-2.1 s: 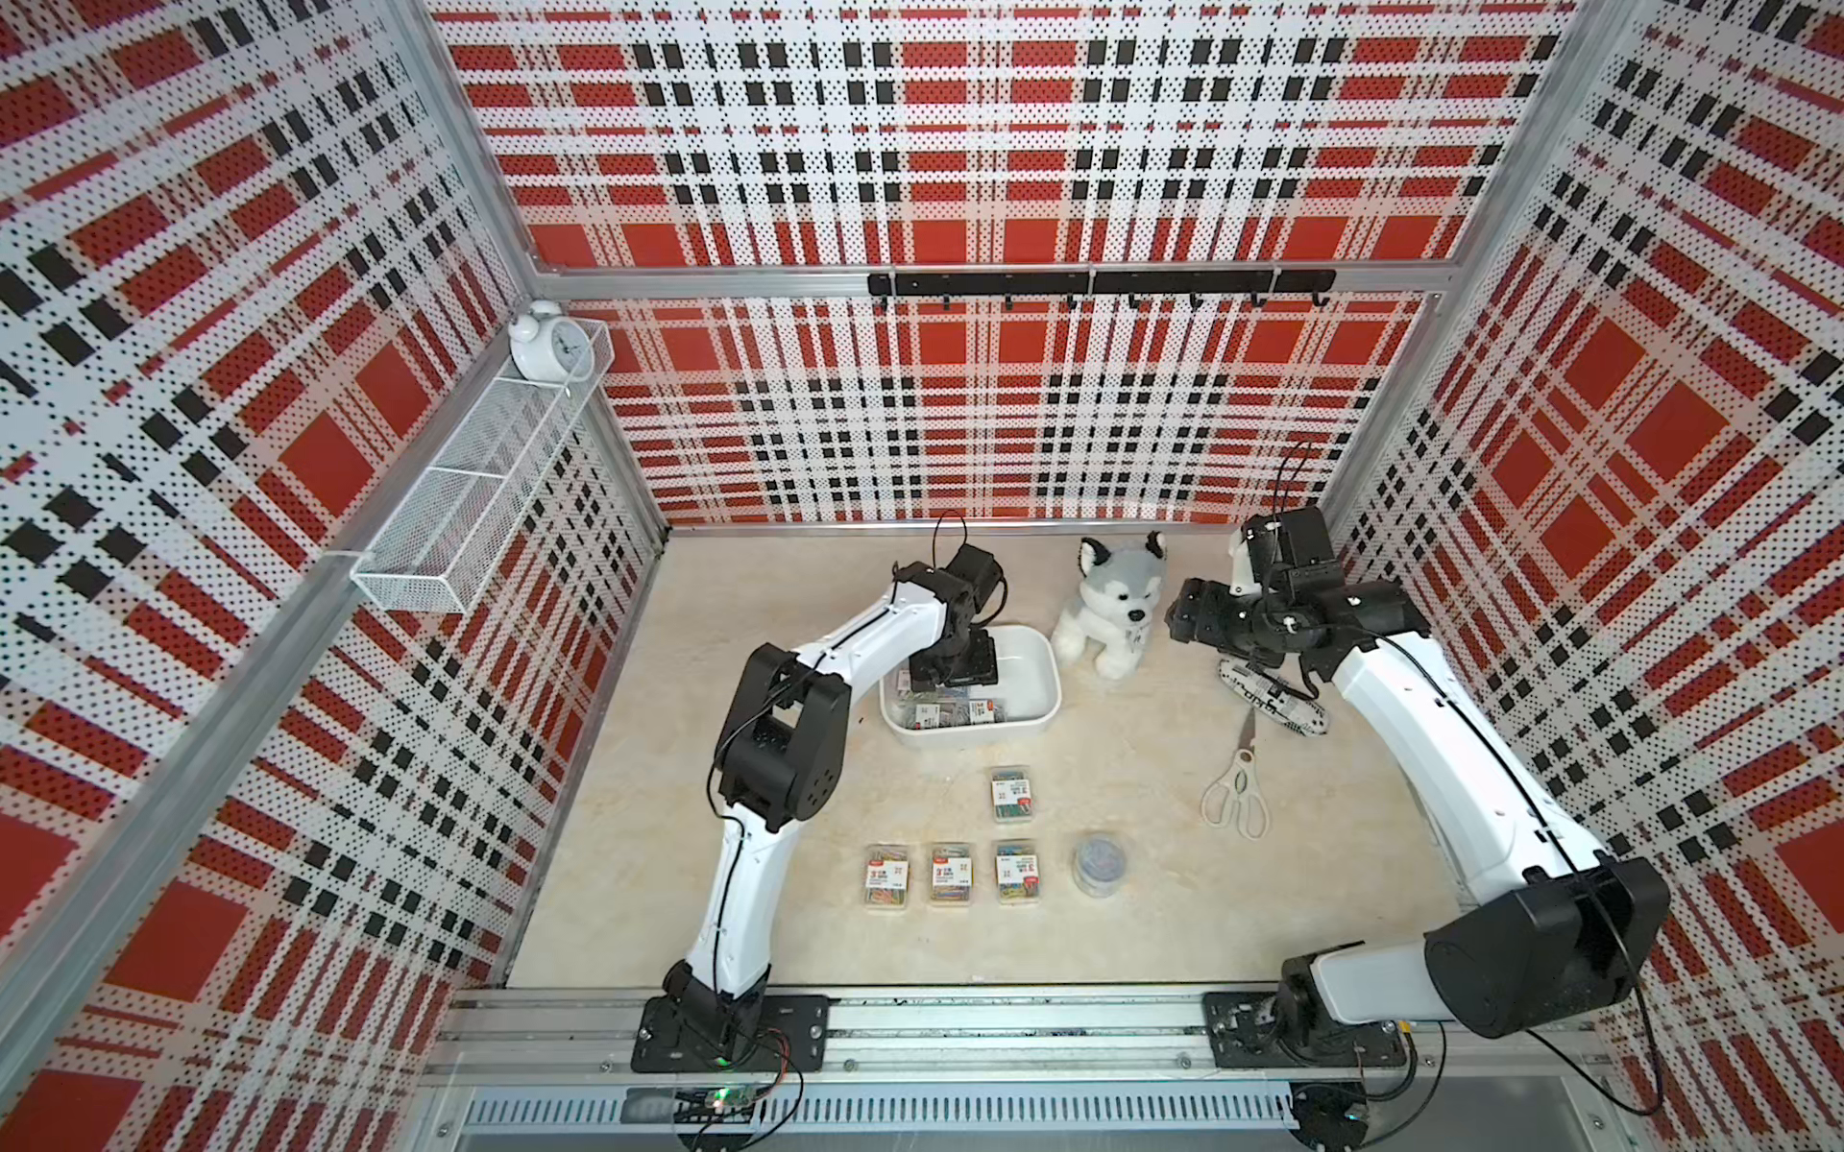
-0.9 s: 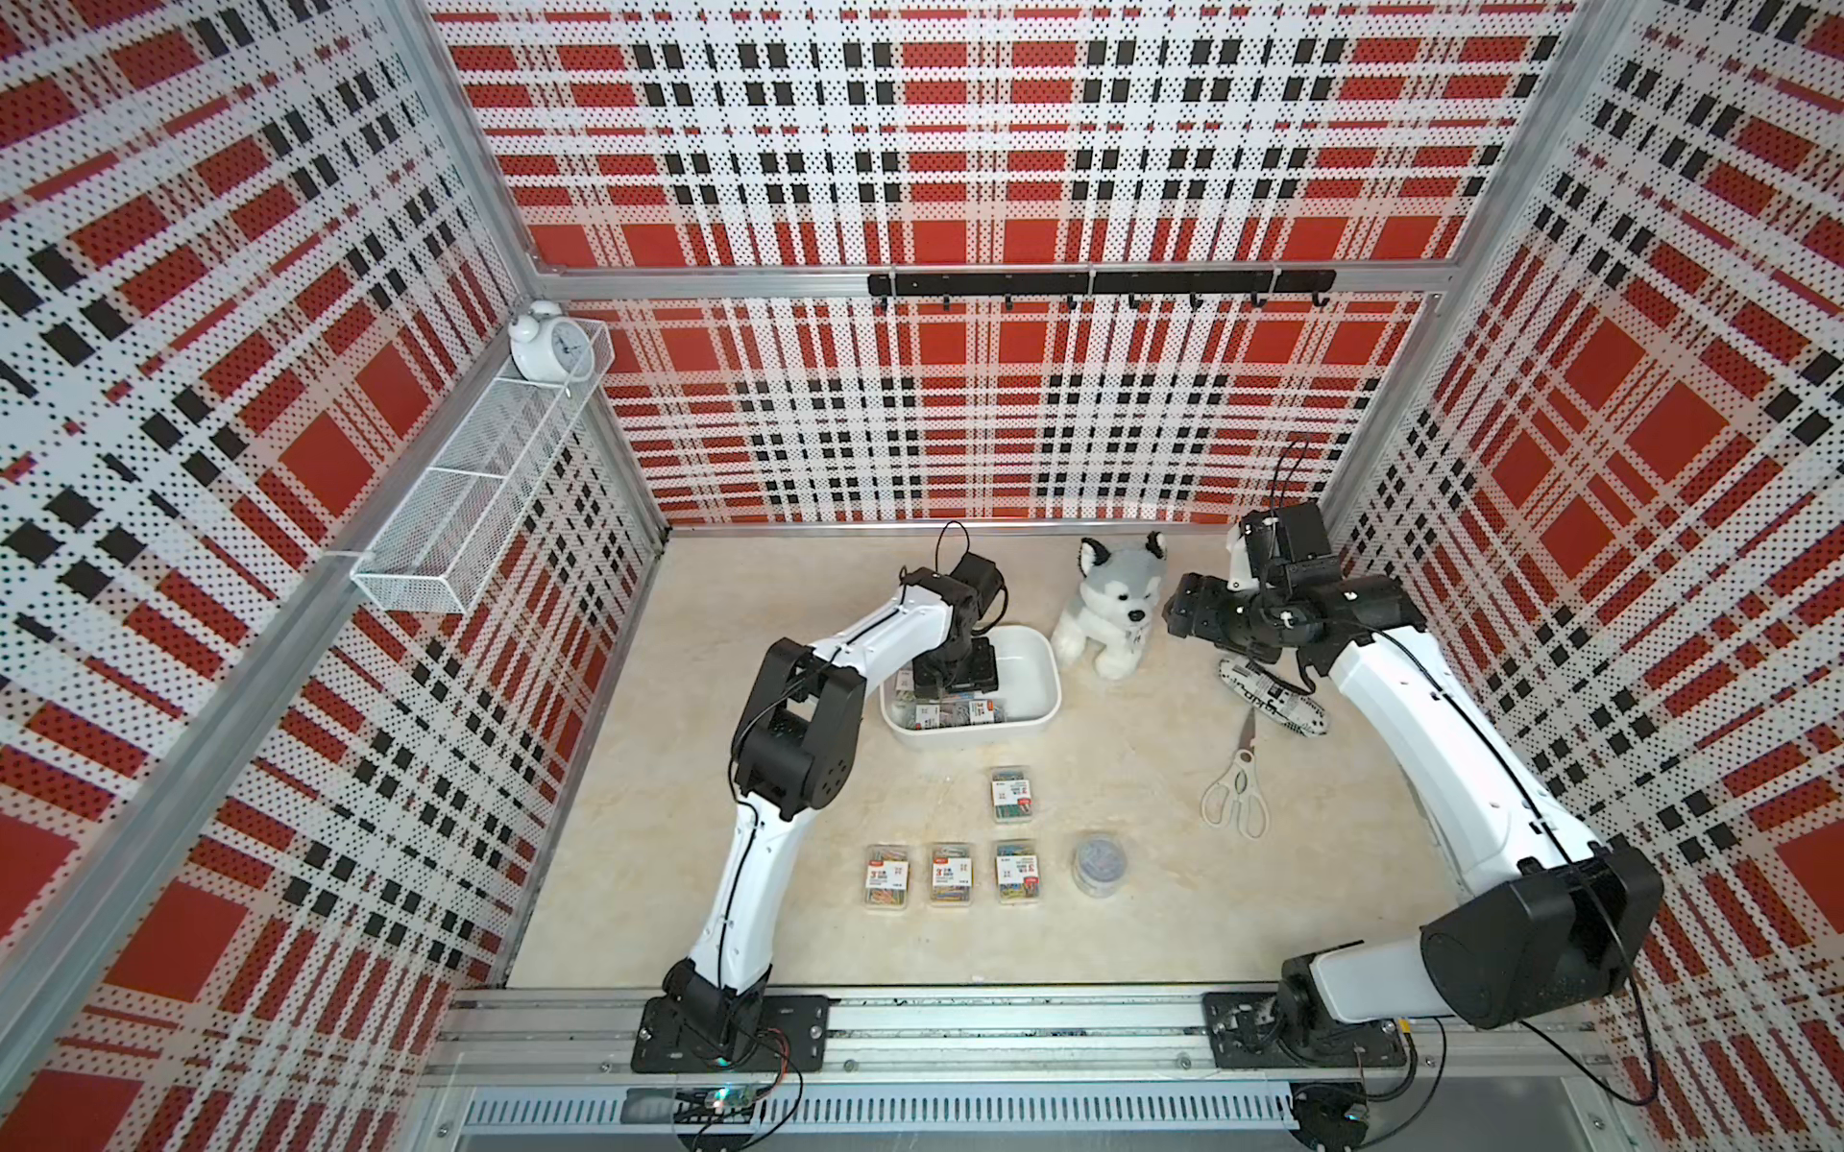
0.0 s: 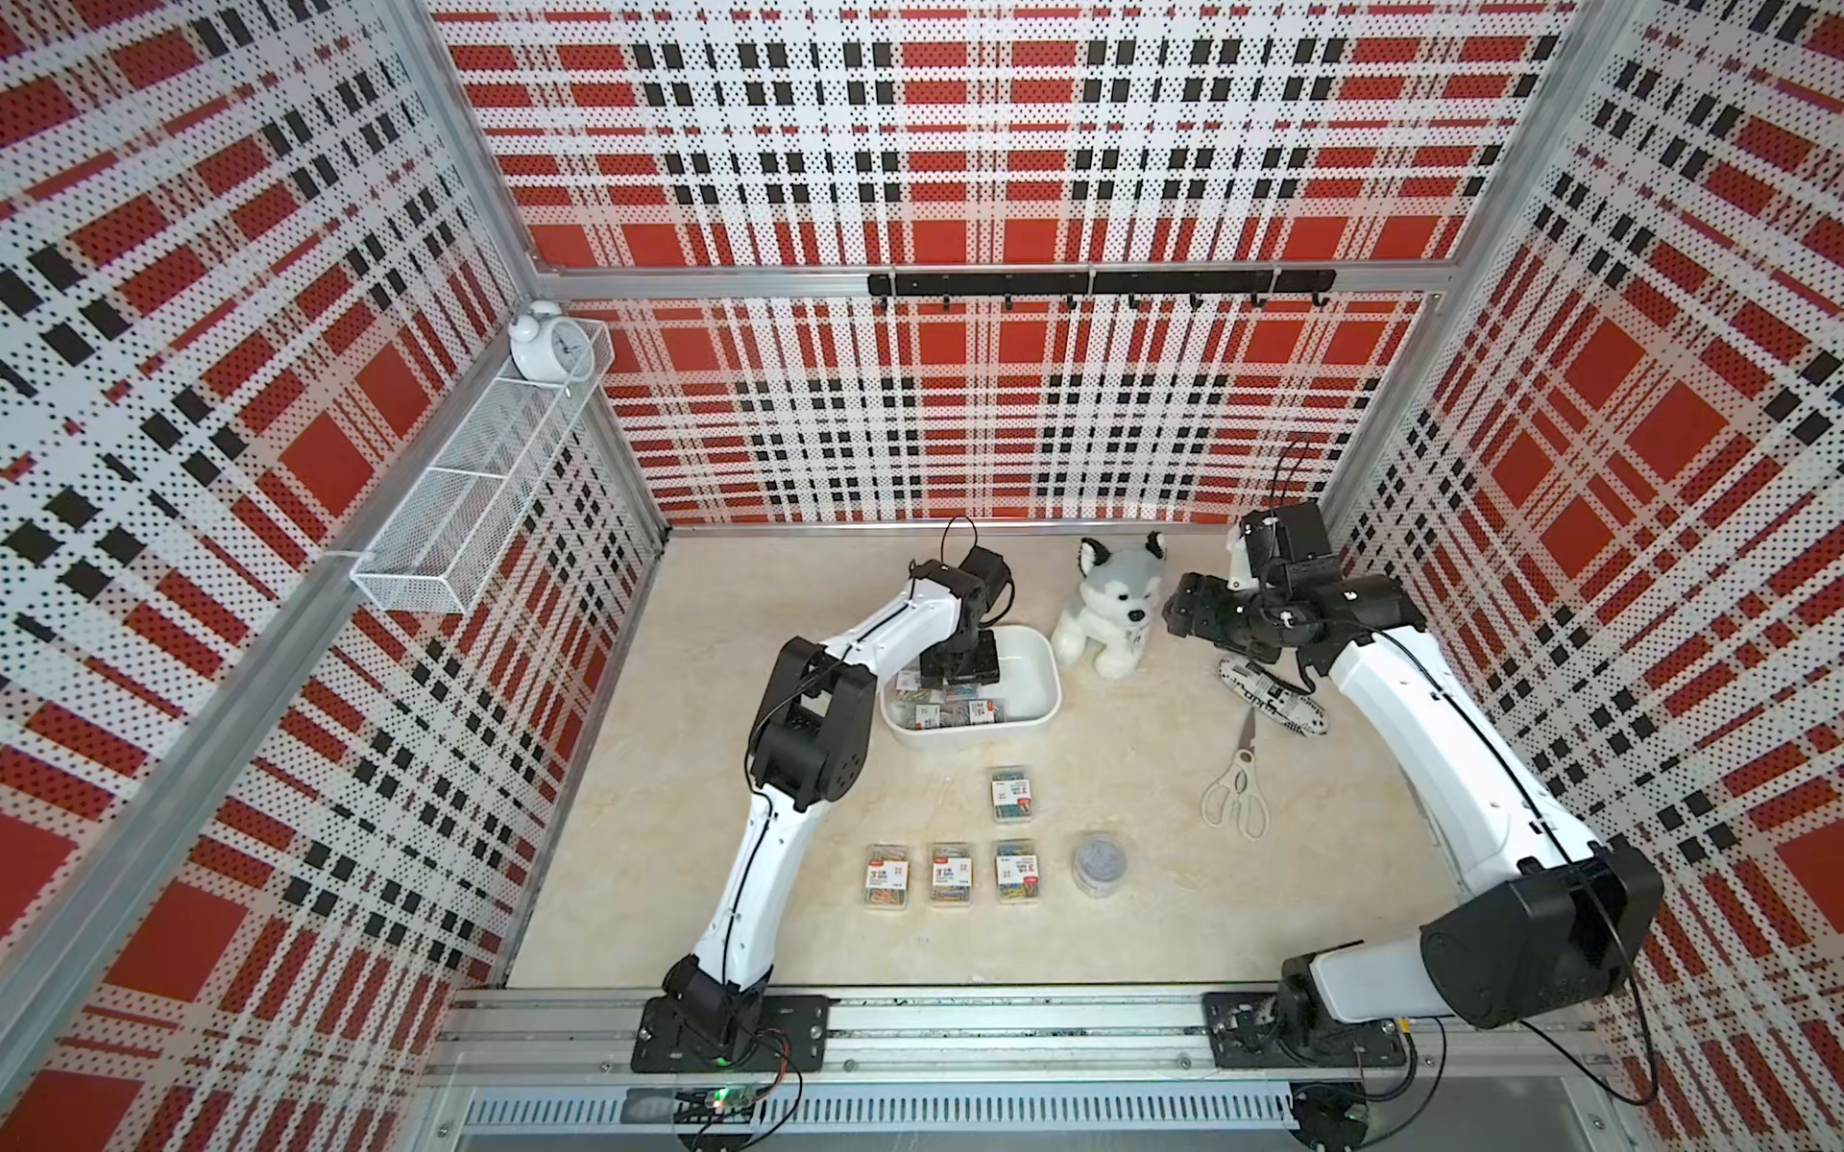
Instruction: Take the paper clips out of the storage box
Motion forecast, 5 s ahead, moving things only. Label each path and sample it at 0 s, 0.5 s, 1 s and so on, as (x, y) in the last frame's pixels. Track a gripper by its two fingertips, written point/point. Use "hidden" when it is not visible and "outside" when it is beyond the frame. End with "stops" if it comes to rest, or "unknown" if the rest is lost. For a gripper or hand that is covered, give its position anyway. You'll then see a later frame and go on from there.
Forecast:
small clear box of blue paper clips: (957, 688) (959, 688) (965, 676) (971, 663) (977, 651) (962, 760) (957, 805) stops
robot's left gripper: (944, 685)/(984, 682) (944, 682)/(981, 679) (947, 681)/(983, 679) (958, 650)/(995, 647) (962, 637)/(1002, 634) (941, 744)/(983, 741) (938, 797)/(979, 795) stops

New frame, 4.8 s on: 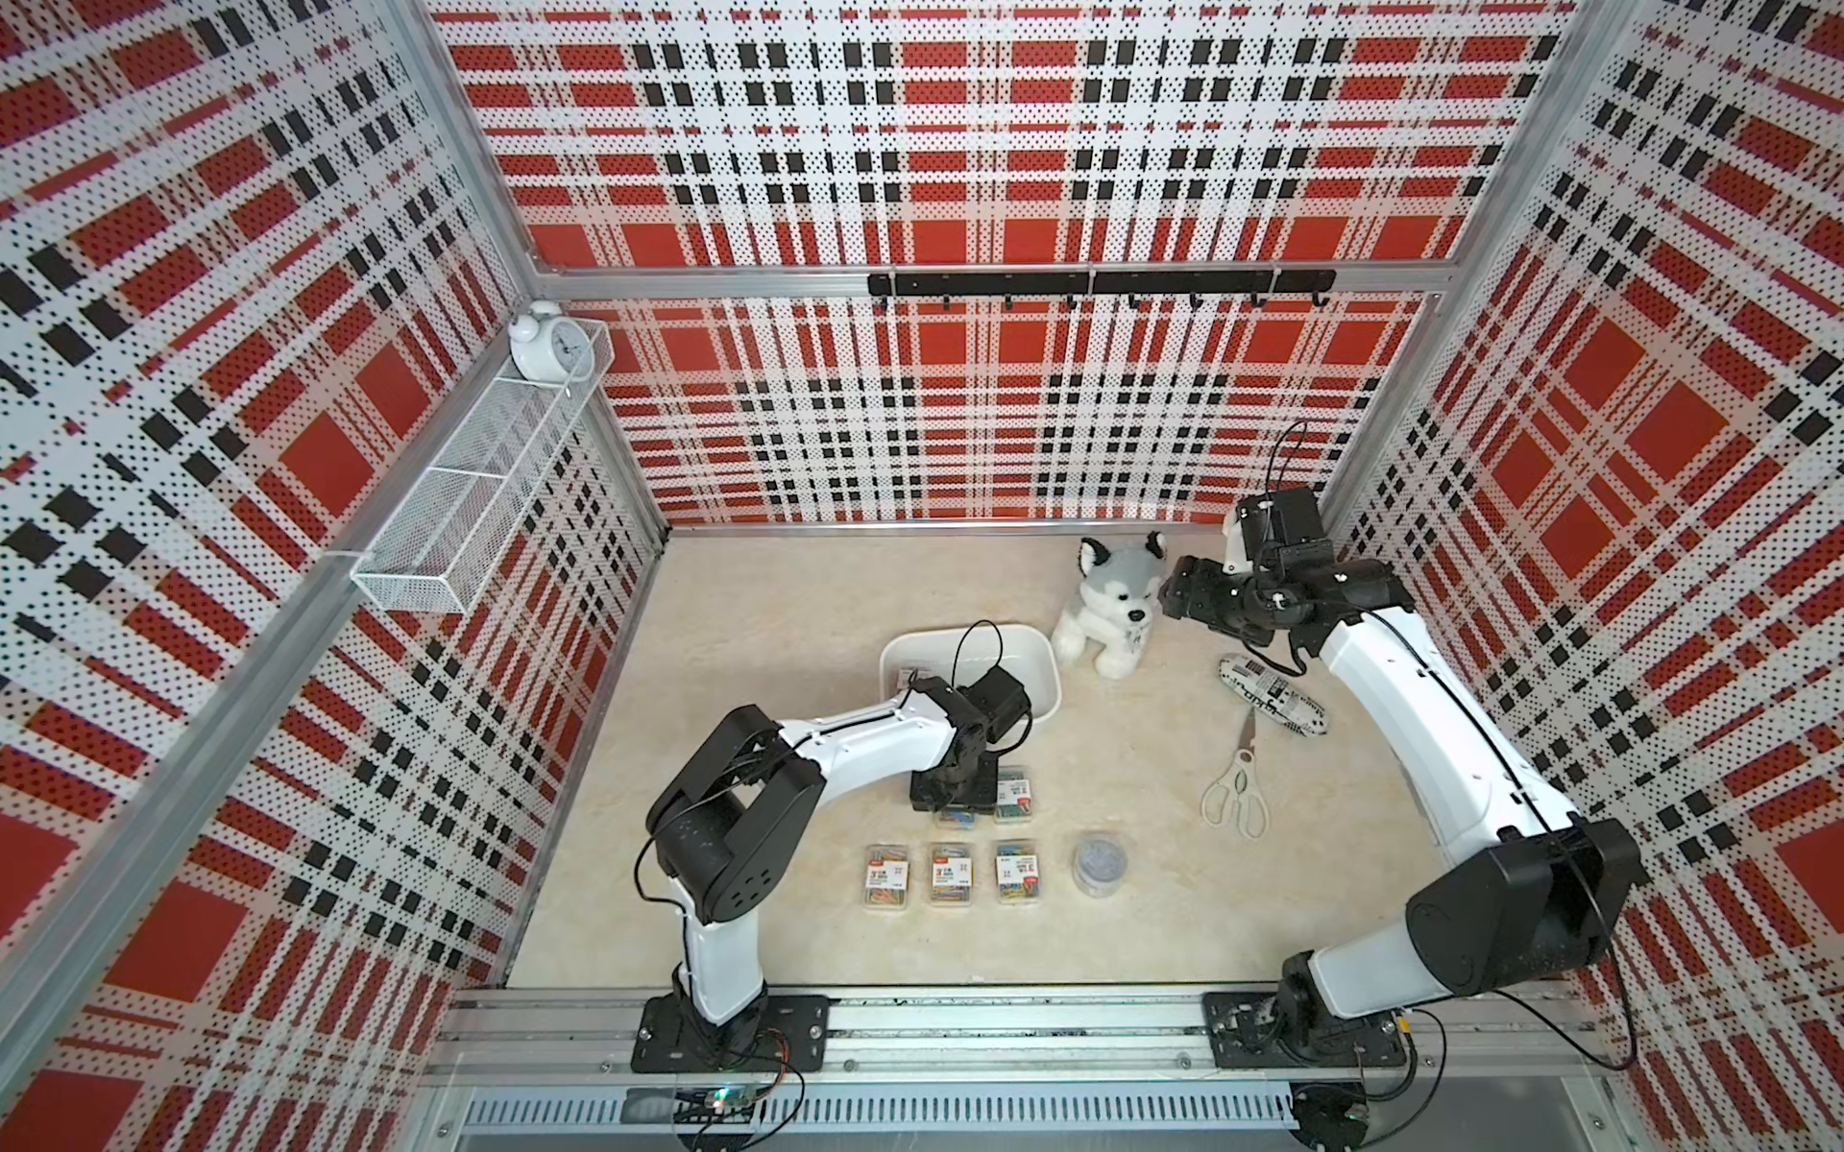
robot's left gripper: (938, 803)/(978, 804) (932, 801)/(974, 802) (929, 805)/(975, 806) (928, 804)/(972, 804) (926, 805)/(976, 804) (924, 804)/(977, 804) (929, 742)/(984, 740) (843, 641)/(894, 625) (758, 649)/(806, 626) (720, 675)/(769, 647) (751, 688)/(801, 662)
robot's right gripper: (1162, 593)/(1217, 612) (1162, 593)/(1217, 612) (1163, 589)/(1218, 609) (1163, 587)/(1218, 607) (1163, 587)/(1218, 607) (1163, 587)/(1218, 606) (1162, 581)/(1217, 601) (1145, 584)/(1196, 606) (1046, 580)/(1099, 586) (966, 614)/(1019, 616) (927, 652)/(977, 659)

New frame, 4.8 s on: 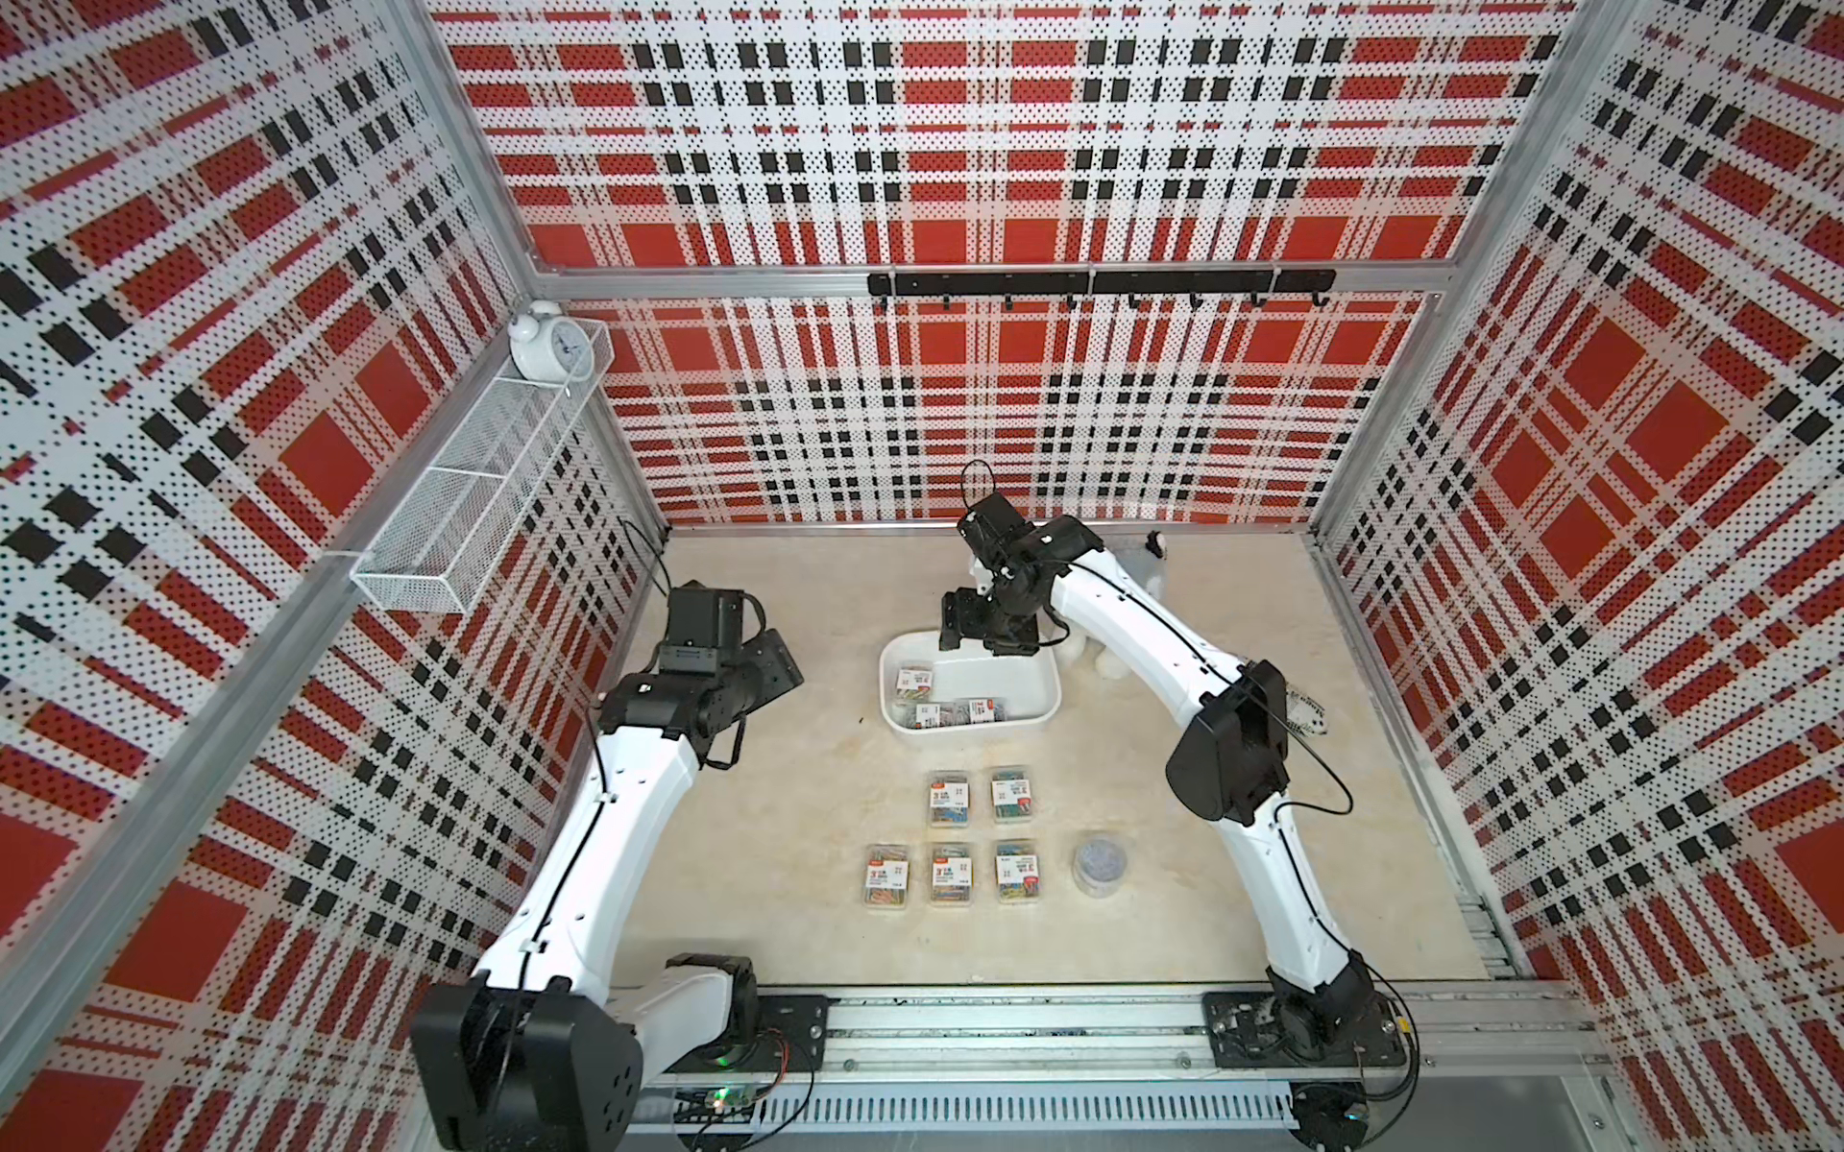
small clear box of multicoloured paper clips: (913, 685) (913, 685) (913, 685) (913, 685) (913, 685) (934, 690) (953, 689) (954, 688) (956, 688) (957, 657) (940, 660)
robot's right gripper: (939, 647)/(991, 653) (896, 660)/(945, 668) (896, 665)/(945, 672) (891, 669)/(941, 676) (889, 678)/(938, 685) (913, 681)/(956, 687) (937, 673)/(976, 678) (935, 673)/(978, 679) (940, 674)/(976, 679) (938, 646)/(975, 652) (920, 630)/(960, 636)

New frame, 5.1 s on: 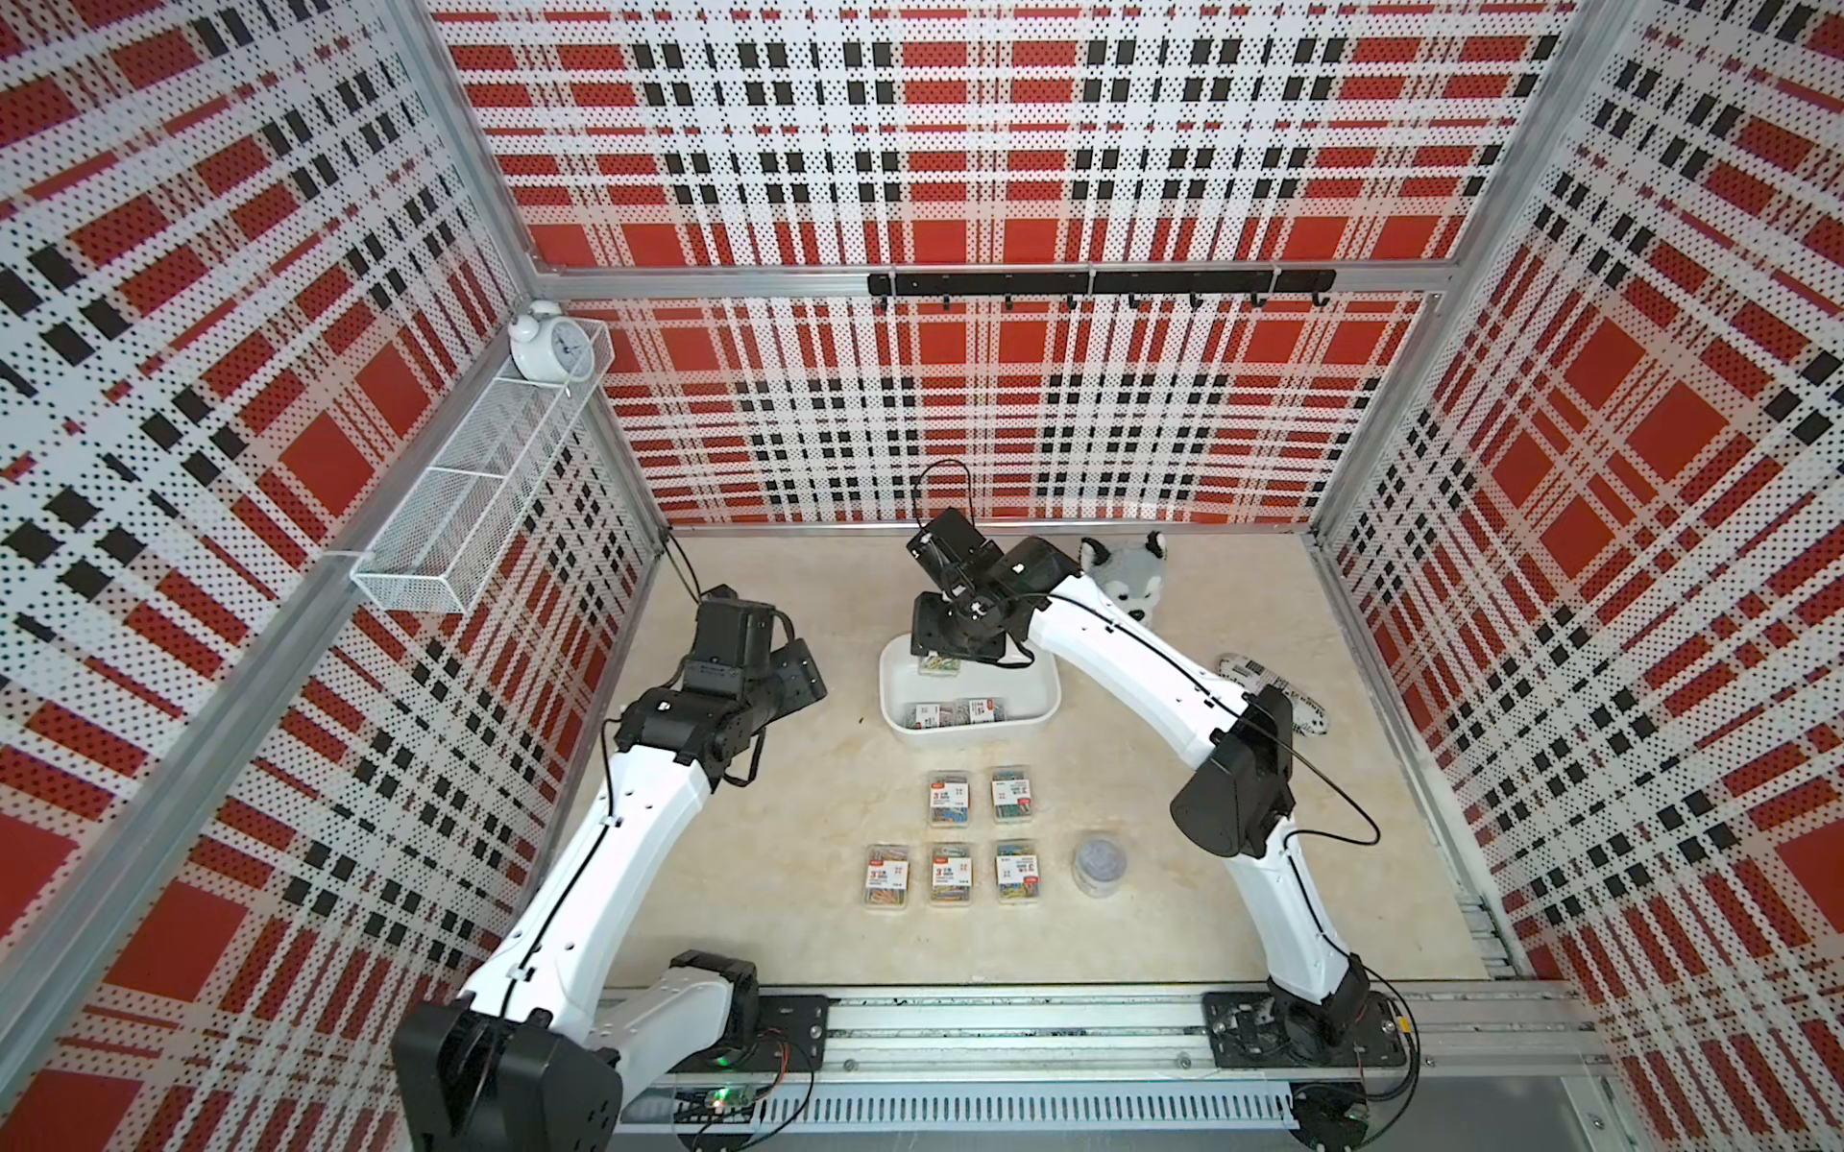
small clear box of multicoloured paper clips: (936, 662) (933, 726) (901, 758) (875, 780) (889, 776) (895, 772) (895, 772) (889, 772) (880, 771) (873, 766) (882, 700)
robot's left gripper: (758, 690)/(812, 666) (746, 711)/(799, 684) (752, 732)/(805, 706) (763, 740)/(817, 717) (762, 740)/(816, 717) (814, 763)/(862, 746) (864, 767)/(916, 777) (858, 750)/(909, 770) (864, 759)/(909, 782) (866, 764)/(898, 779) (872, 693)/(908, 694)
robot's right gripper: (915, 643)/(957, 648) (907, 711)/(952, 711) (870, 744)/(917, 742) (865, 768)/(910, 768) (854, 758)/(905, 758) (959, 642)/(1011, 651) (1061, 595)/(1113, 607) (1072, 594)/(1123, 605) (1070, 591)/(1120, 603) (1065, 586)/(1114, 598) (1006, 600)/(1036, 619)

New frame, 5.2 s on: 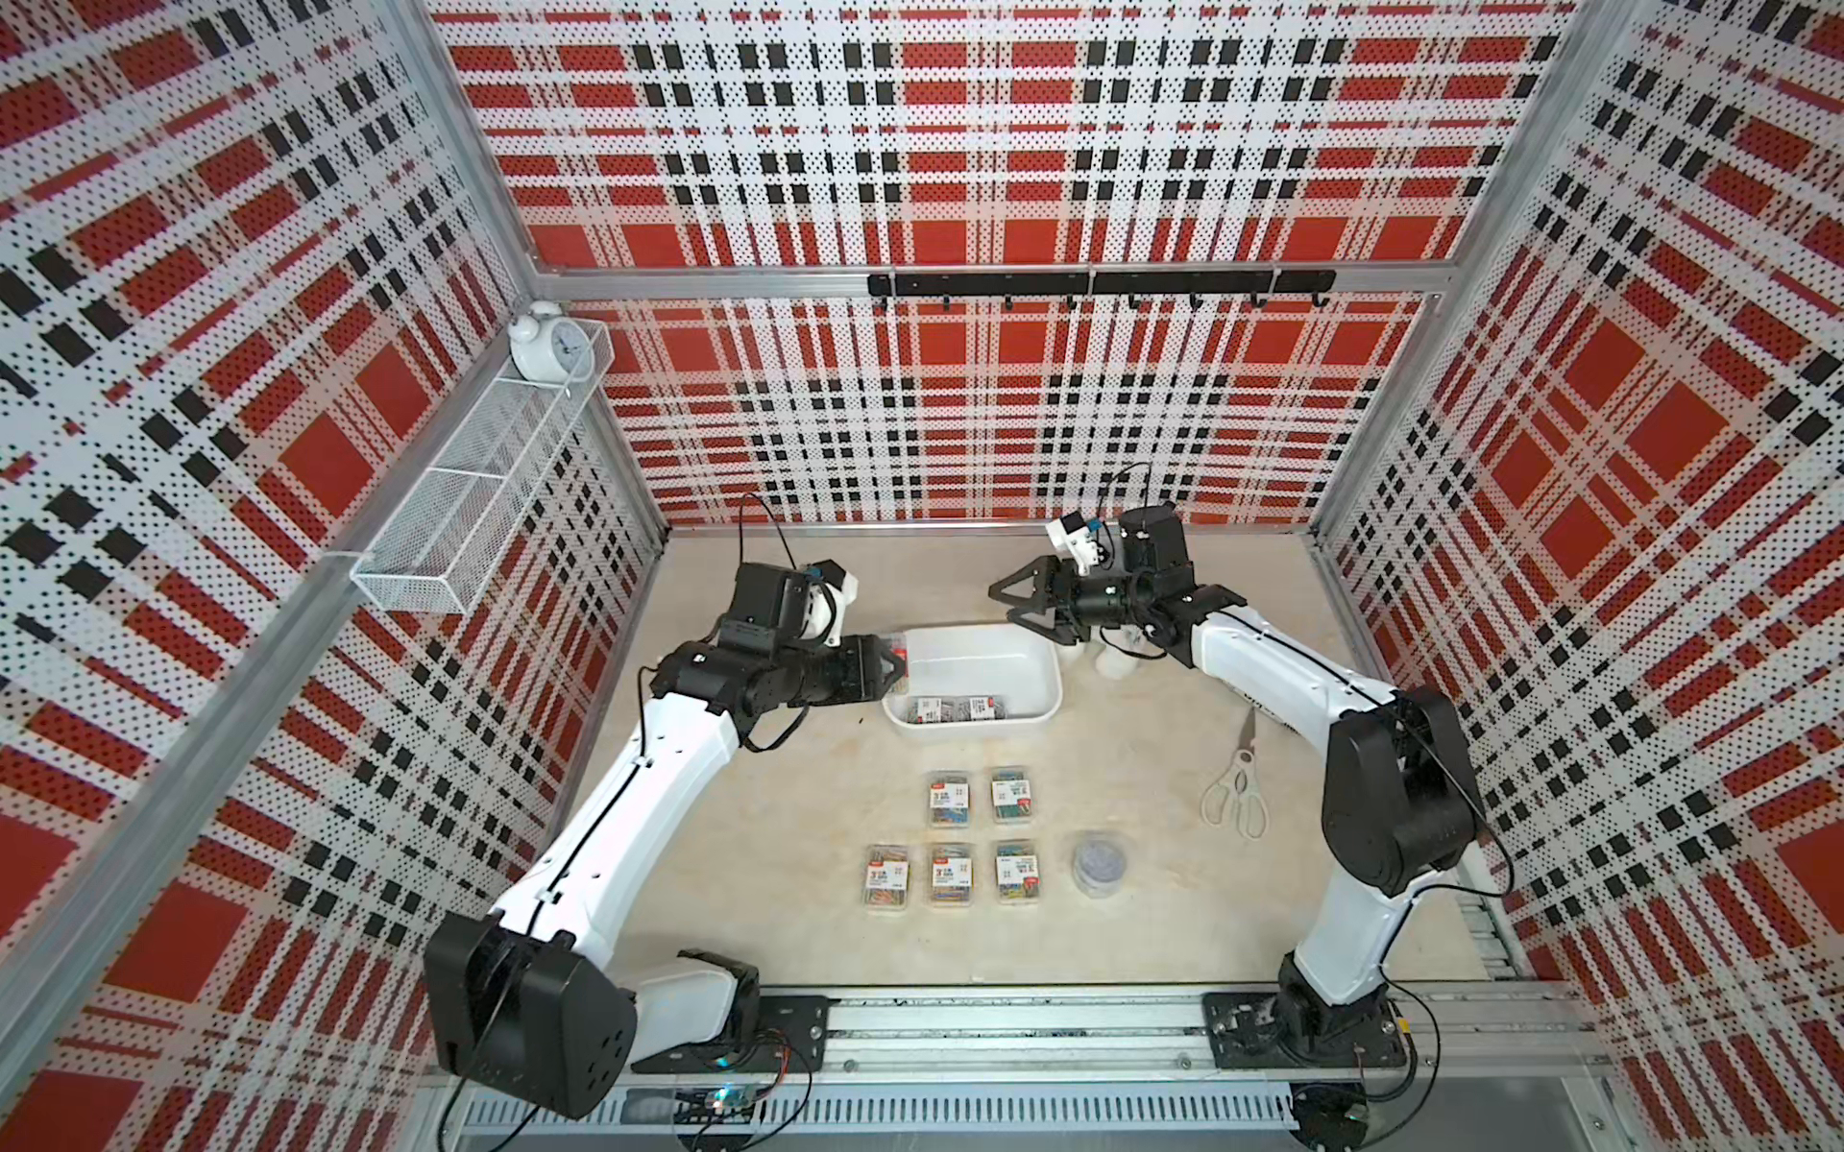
small clear box of multicoloured paper clips: (890, 662) (939, 631) (939, 617) (952, 620) (960, 629) (957, 630) (957, 635) (948, 630) (918, 672) (898, 746) (890, 785)
robot's left gripper: (872, 673)/(904, 669) (927, 644)/(945, 635) (929, 628)/(944, 617) (934, 626)/(947, 616) (962, 645)/(973, 635) (945, 635)/(955, 624) (944, 636)/(956, 623) (927, 635)/(950, 614) (773, 599)/(816, 571) (696, 667)/(763, 628) (702, 687)/(777, 654)
robot's right gripper: (991, 592)/(1008, 616) (967, 582)/(960, 615) (952, 600)/(944, 632) (949, 599)/(943, 628) (930, 601)/(923, 629) (941, 601)/(933, 627) (940, 604)/(934, 626) (937, 608)/(933, 630) (900, 603)/(919, 612) (869, 747)/(908, 743) (869, 764)/(909, 763)

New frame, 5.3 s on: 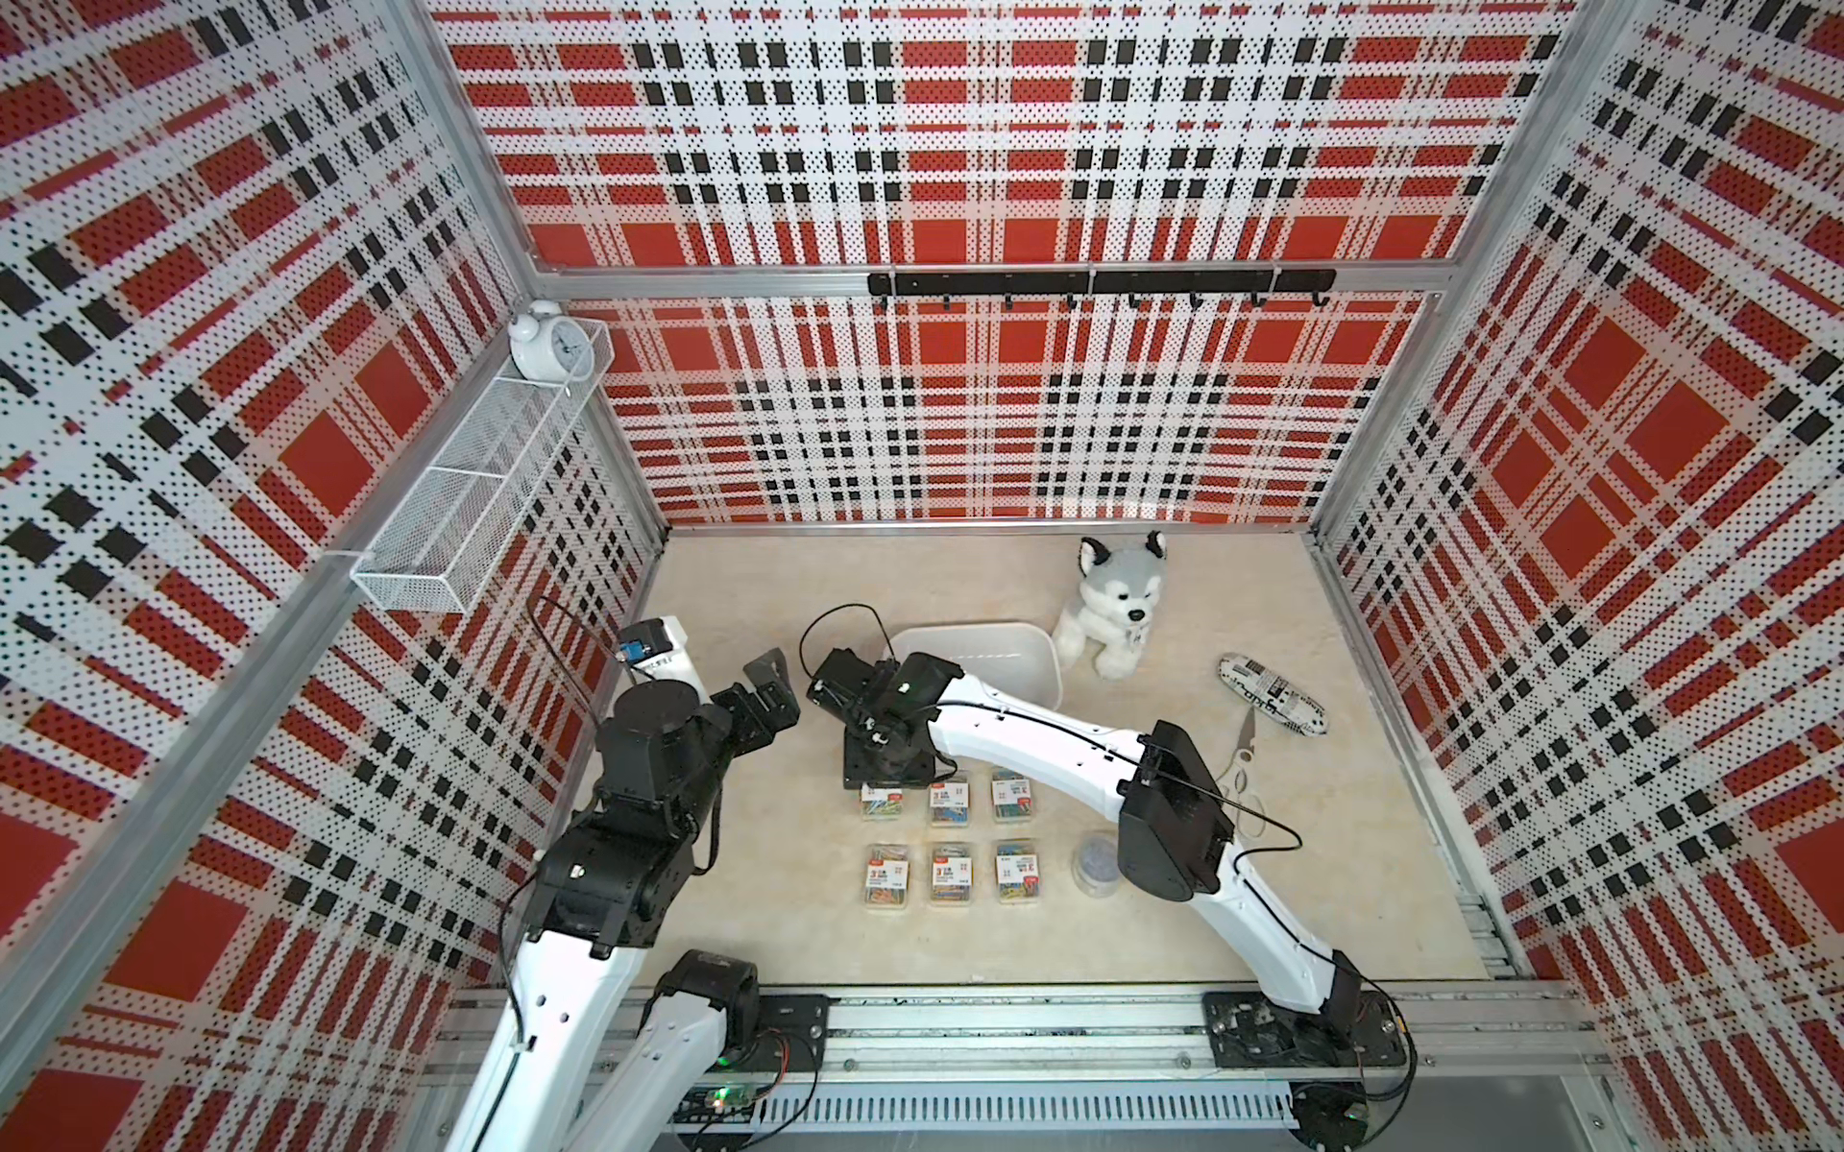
robot's left gripper: (703, 686)/(780, 655) (698, 686)/(776, 656) (708, 685)/(786, 658) (714, 686)/(792, 660) (715, 685)/(794, 660) (715, 683)/(795, 659) (713, 683)/(792, 659) (709, 661)/(791, 634) (783, 602)/(853, 580) (891, 581)/(955, 599) (949, 584)/(985, 633)
robot's right gripper: (858, 777)/(899, 777) (865, 782)/(904, 785) (872, 786)/(910, 789) (876, 786)/(914, 790) (872, 791)/(912, 795) (864, 789)/(912, 795) (858, 778)/(918, 785) (870, 733)/(931, 741) (1007, 569)/(1066, 590) (1135, 576)/(1194, 599) (1168, 603)/(1227, 625)

